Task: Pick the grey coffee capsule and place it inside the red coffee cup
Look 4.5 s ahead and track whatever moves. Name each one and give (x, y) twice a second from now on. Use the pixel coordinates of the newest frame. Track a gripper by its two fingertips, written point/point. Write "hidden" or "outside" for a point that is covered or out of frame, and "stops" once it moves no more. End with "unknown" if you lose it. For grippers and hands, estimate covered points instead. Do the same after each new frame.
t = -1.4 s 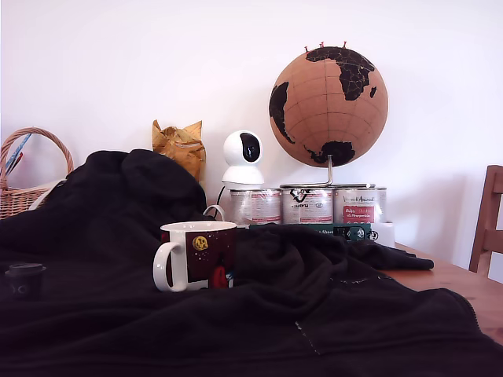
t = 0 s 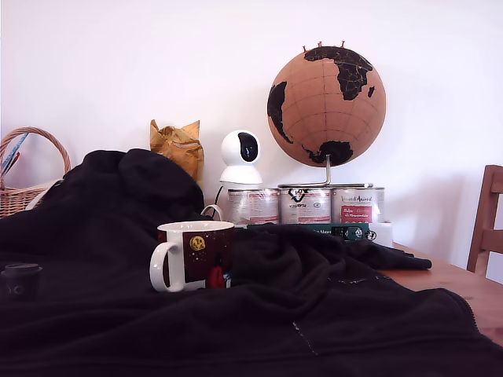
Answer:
grey coffee capsule: (24, 281) (24, 281) (24, 281) (27, 279) (43, 271) (107, 183) (182, 145) (189, 180) hidden hidden
black robot gripper: outside outside (37, 229)/(17, 230) (53, 274)/(15, 277) (62, 266)/(36, 269) (125, 175)/(103, 181) (205, 135)/(178, 145) (213, 171)/(186, 178) (213, 184)/(182, 193) (146, 146)/(121, 152)

